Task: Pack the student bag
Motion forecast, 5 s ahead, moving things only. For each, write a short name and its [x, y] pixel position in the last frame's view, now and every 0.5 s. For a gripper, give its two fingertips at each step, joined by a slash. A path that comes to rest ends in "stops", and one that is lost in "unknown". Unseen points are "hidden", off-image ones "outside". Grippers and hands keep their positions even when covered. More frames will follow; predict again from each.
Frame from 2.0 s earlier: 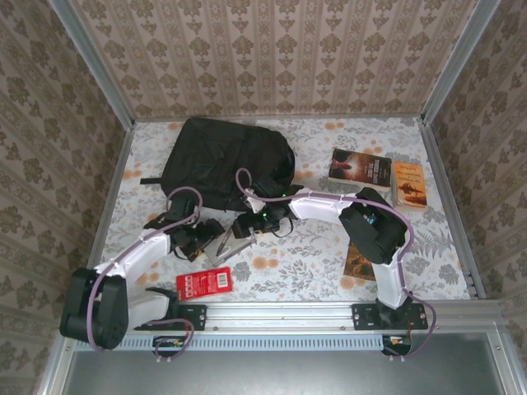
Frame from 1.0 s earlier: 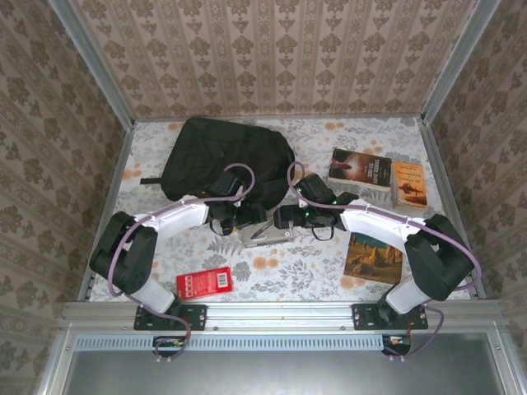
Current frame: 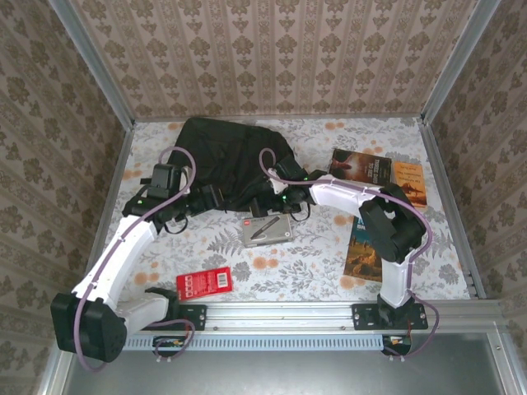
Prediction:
grey pen case: [267, 230] [262, 242] [259, 249] [260, 249] [263, 246] [286, 235] [309, 223] [323, 216] [324, 215] [306, 184] [278, 168]
robot's left gripper: [194, 207]/[217, 198] [194, 208]/[217, 199] [193, 208]/[217, 199] [194, 209]/[217, 200] [193, 209]/[216, 199] [210, 176]/[237, 173] [260, 149]/[287, 158] [262, 156]/[282, 163] [272, 160]/[272, 161] [254, 138]/[254, 138] [243, 142]/[243, 142]
robot's right gripper: [255, 214]/[278, 211] [259, 243]/[282, 236] [254, 264]/[275, 246] [257, 268]/[277, 249] [262, 263]/[278, 249] [289, 233]/[309, 229] [309, 230]/[329, 232] [312, 230]/[332, 232] [313, 229]/[333, 231] [301, 199]/[321, 202] [260, 174]/[277, 180]

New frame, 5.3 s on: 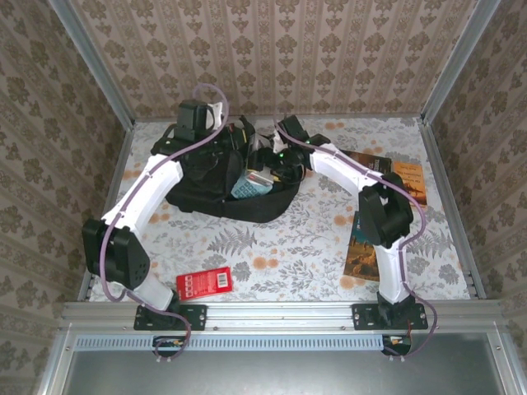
grey pen case: [260, 161] [251, 172] [244, 180] [248, 180] [252, 179] hidden hidden hidden hidden hidden hidden
red packet with barcode: [204, 283] [204, 283] [204, 283] [204, 283] [204, 283] [204, 283] [204, 283] [208, 282] [229, 274] [246, 267] [246, 267]
robot's left gripper: [244, 137]/[244, 137] [236, 132]/[237, 132] [235, 132]/[236, 132] [235, 132]/[235, 132] [255, 151]/[262, 149] [217, 175]/[238, 170] [173, 262]/[200, 244] [183, 281]/[209, 264] [225, 261]/[249, 249] [223, 254]/[247, 246] [222, 265]/[247, 257]
robot's right gripper: [250, 169]/[266, 176] [240, 176]/[258, 186] [229, 175]/[251, 187] [239, 173]/[262, 181] [274, 174]/[301, 179] [282, 189]/[311, 188] [280, 205]/[309, 200] [281, 212]/[309, 206] [277, 216]/[304, 210] [264, 246]/[286, 243] [263, 262]/[284, 265]

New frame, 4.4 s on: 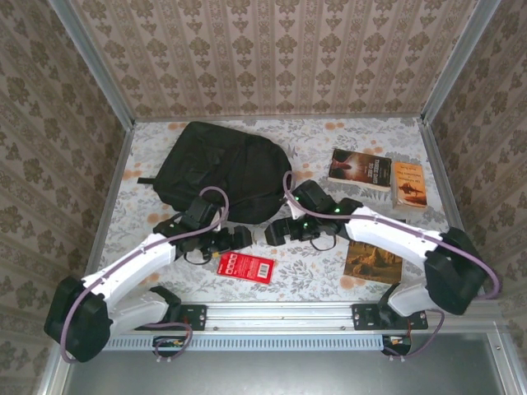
red packet with barcode: [245, 267] [246, 267] [252, 267] [254, 266] [256, 257] [258, 233] [258, 214] [258, 204] [258, 195] [258, 190] [274, 174]
robot's left gripper: [225, 250]/[249, 242] [221, 264]/[246, 257] [229, 265]/[253, 257] [232, 264]/[254, 256] [216, 259]/[240, 248] [214, 231]/[232, 216] [233, 205]/[240, 196] [238, 190]/[238, 189] [235, 183]/[235, 183] [234, 179]/[234, 179] [223, 184]/[238, 175]
robot's right gripper: [268, 239]/[291, 234] [264, 262]/[285, 265] [261, 257]/[279, 264] [262, 262]/[270, 266] [267, 258]/[268, 258] [270, 233]/[270, 233] [267, 211]/[267, 212] [267, 205]/[269, 207] [268, 191]/[271, 197] [269, 187]/[270, 190] [291, 180]/[291, 181]

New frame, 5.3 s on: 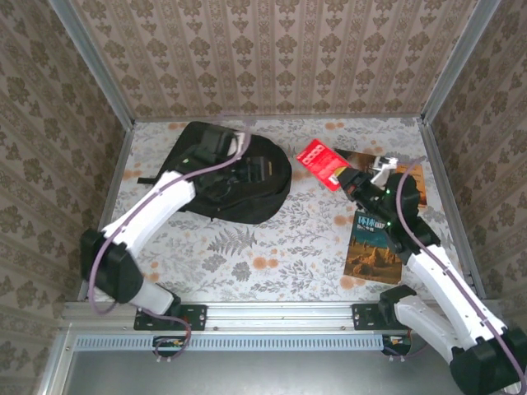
black backpack: [224, 173] [224, 173] [222, 172] [221, 171] [220, 171] [222, 173] [223, 176] [223, 179] [222, 182] stops
grey pen case: hidden hidden hidden hidden [249, 179] [251, 180] [252, 185] [252, 192] [251, 199] [253, 202] [255, 205]
red packet with barcode: [324, 165] [357, 173] [351, 173] [345, 174] [336, 172] [310, 175] [280, 177] [253, 177] [226, 176] hidden hidden
robot's left gripper: [244, 171]/[266, 170] [272, 176]/[294, 186] [269, 181]/[286, 189] [274, 187]/[276, 187] [266, 167]/[266, 167] [264, 164]/[264, 164] [249, 155]/[249, 155] [238, 148]/[238, 148] [222, 144]/[222, 144] [216, 143]/[216, 143] [226, 145]/[226, 145]
robot's right gripper: [336, 171]/[337, 172] [367, 179]/[367, 180] [360, 181]/[360, 182] [352, 178]/[353, 179] [350, 177]/[351, 178] [324, 179]/[325, 180] [293, 176]/[295, 178] [252, 182]/[254, 184] [222, 172]/[233, 182] [264, 161]/[281, 170] [315, 194]/[337, 205]

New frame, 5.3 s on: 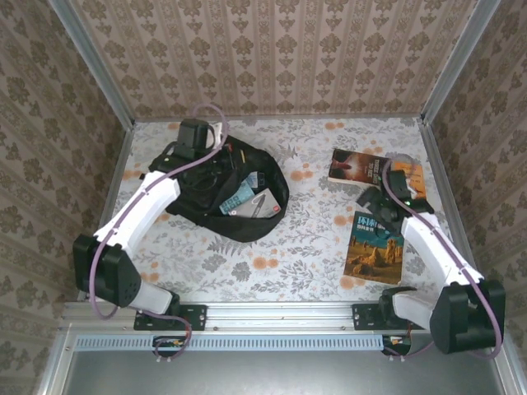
teal and orange geography book: [375, 248] [364, 246] [353, 244] [344, 243] [336, 243] [329, 243] [324, 242] [320, 242] [319, 240] [322, 237] [331, 217]
robot's left gripper: [242, 158]/[242, 158] [269, 162]/[286, 166] [310, 205]/[328, 207] [316, 210]/[332, 210] [312, 217]/[329, 216] [311, 214]/[328, 212] [304, 219]/[321, 218] [305, 220]/[321, 219] [306, 220]/[322, 219] [305, 220]/[321, 218] [286, 179]/[304, 179]
robot's right gripper: [366, 201]/[389, 221] [379, 222]/[398, 245] [371, 219]/[388, 242] [348, 219]/[365, 239] [340, 223]/[358, 241] [337, 227]/[353, 244] [337, 231]/[351, 246] [335, 230]/[343, 242] [331, 225]/[338, 238] [335, 234]/[337, 237] [348, 213]/[349, 215]

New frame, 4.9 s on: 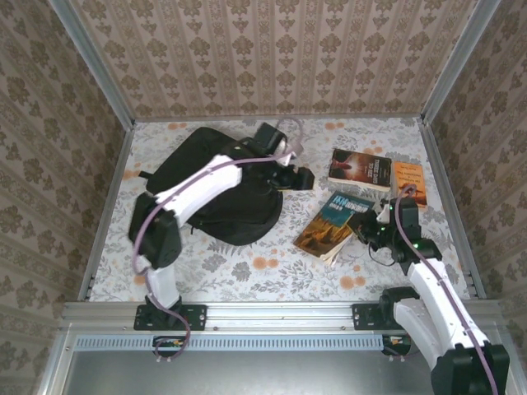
teal and orange geography book: [334, 226] [319, 186] [308, 175] [310, 172] [310, 174] [301, 183] [289, 195] [276, 207] [276, 214] [296, 170] [325, 180]
robot's left gripper: [294, 188]/[312, 188] [259, 182]/[274, 175] [288, 181]/[294, 175] [289, 179]/[291, 177] [278, 179]/[285, 175] [275, 179]/[276, 179] [251, 180]/[253, 182] [248, 207]/[249, 210] [251, 213]/[252, 216] [222, 166]/[245, 184] [228, 176]/[250, 174]
robot's right gripper: [346, 222]/[348, 224] [331, 180]/[332, 182] [323, 170]/[324, 172] [323, 172]/[324, 173] [325, 174]/[326, 176] [321, 176]/[334, 188] [315, 180]/[336, 175] [303, 195]/[322, 167] [300, 203]/[301, 199] [319, 176]/[321, 175] [339, 182]/[341, 183]

